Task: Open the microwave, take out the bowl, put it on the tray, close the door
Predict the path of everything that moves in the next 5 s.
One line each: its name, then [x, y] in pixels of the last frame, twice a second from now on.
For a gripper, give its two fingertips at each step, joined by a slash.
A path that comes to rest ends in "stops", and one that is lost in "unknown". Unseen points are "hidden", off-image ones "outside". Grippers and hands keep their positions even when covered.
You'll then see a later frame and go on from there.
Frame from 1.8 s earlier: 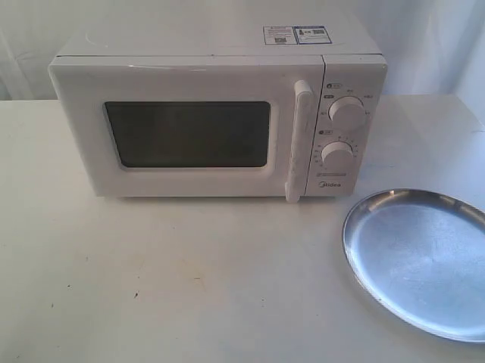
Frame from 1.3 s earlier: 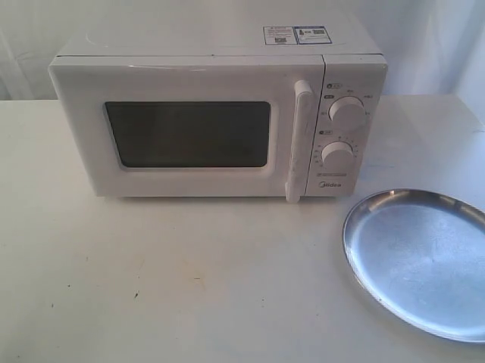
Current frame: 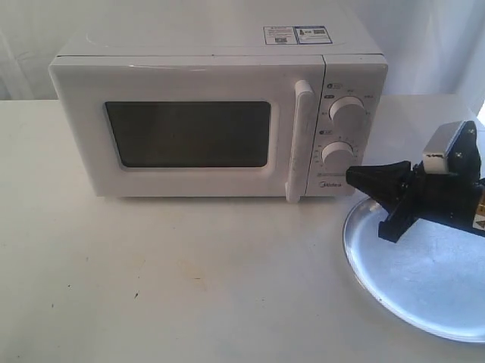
white microwave door: [194, 127] [194, 127] [194, 127] [194, 128] [194, 134] [190, 142] [174, 160] [159, 178] [92, 212] [42, 212] [42, 212]
robot's right gripper: [346, 172]/[346, 172] [306, 183]/[321, 160] [290, 161]/[315, 133] [271, 171]/[280, 152] [267, 178]/[269, 171] [282, 191]/[287, 170] [283, 184]/[284, 183] [298, 71]/[298, 71] [185, 137]/[185, 137] [179, 151]/[203, 125] [180, 145]/[204, 121]

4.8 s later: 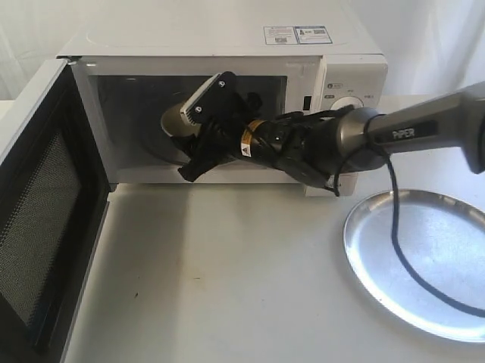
white microwave door: [42, 212] [42, 212] [42, 212] [42, 212] [42, 212] [42, 212] [42, 212] [49, 212] [180, 163] [194, 134] [194, 127]
cream ceramic bowl: [198, 126] hidden [231, 154] [358, 197] [410, 198] [398, 217] hidden [396, 221] hidden [396, 221] [396, 221]
robot's right gripper: [173, 141]/[199, 114] [181, 135]/[183, 133] [185, 191]/[186, 188] [348, 254]/[350, 251] [364, 227]/[366, 224] [332, 222]/[361, 196] [137, 129]/[138, 129] outside [111, 10]/[111, 10] outside outside

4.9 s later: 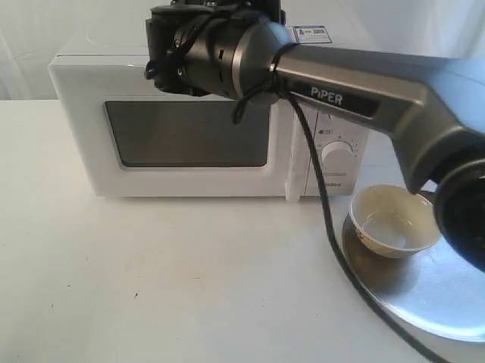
robot's right gripper: [280, 16]/[280, 16] outside [462, 143]/[462, 143] outside outside outside outside outside outside stops

